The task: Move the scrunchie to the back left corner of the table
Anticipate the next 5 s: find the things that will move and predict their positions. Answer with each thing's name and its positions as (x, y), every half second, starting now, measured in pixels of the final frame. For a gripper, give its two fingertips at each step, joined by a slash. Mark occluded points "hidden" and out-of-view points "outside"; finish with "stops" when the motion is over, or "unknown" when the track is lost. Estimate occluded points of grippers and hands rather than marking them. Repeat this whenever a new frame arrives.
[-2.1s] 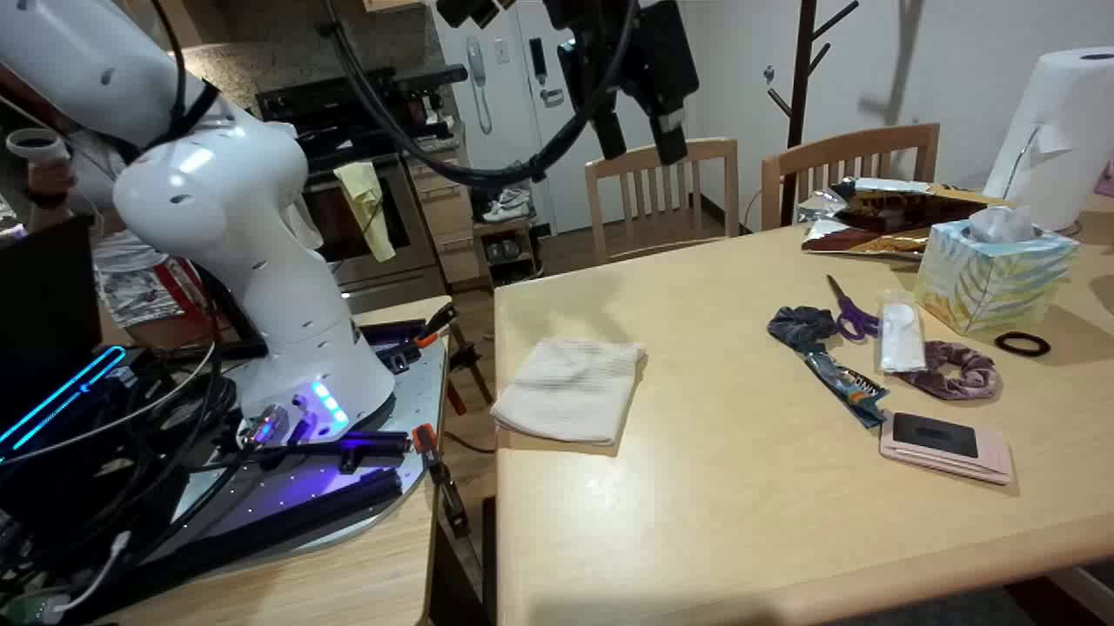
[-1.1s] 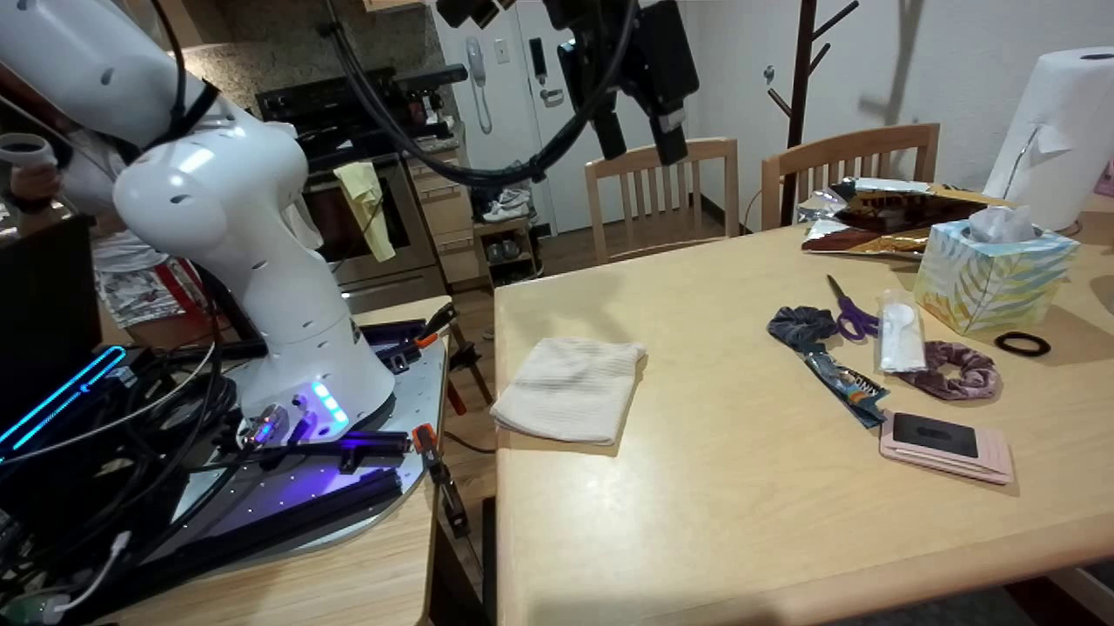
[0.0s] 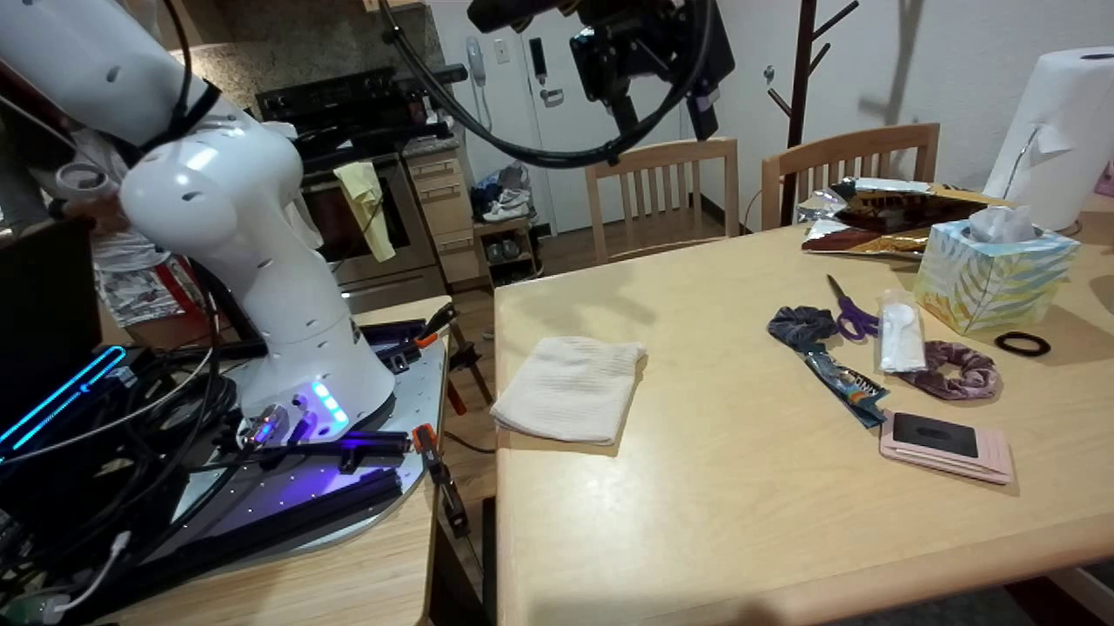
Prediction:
gripper: (705, 136)/(636, 137) (758, 151)/(683, 143) (796, 204)/(725, 189) (794, 214)/(726, 198) (803, 212)/(733, 196) (775, 219)/(713, 202) (785, 263)/(727, 245) (787, 281)/(737, 259) (802, 306)/(756, 282) stops

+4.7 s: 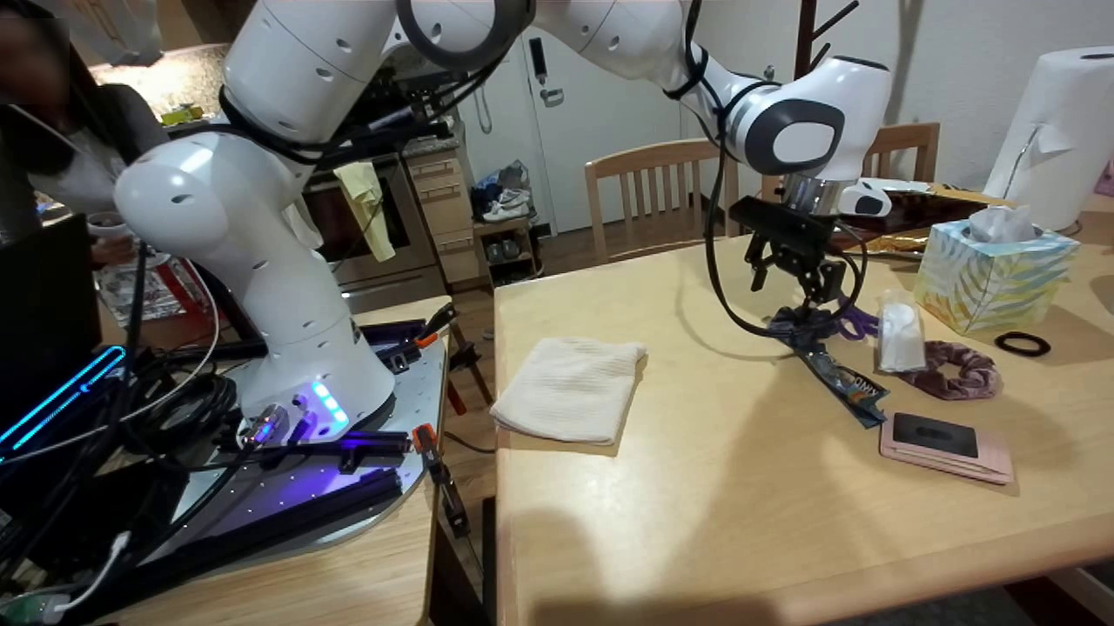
dark gray scrunchie: (802, 325) (802, 325) (802, 325) (801, 326) (801, 321) (795, 308) (757, 303) (705, 291) (663, 285) (622, 291) (593, 296)
gripper: (802, 317)/(758, 292) (799, 317)/(756, 292) (793, 333)/(757, 308) (788, 326)/(771, 315) (783, 318)/(782, 318) (789, 295)/(788, 295) (752, 293)/(751, 292) (698, 281)/(697, 281) (654, 272)/(653, 272) (609, 289)/(608, 289) (572, 296)/(572, 296)

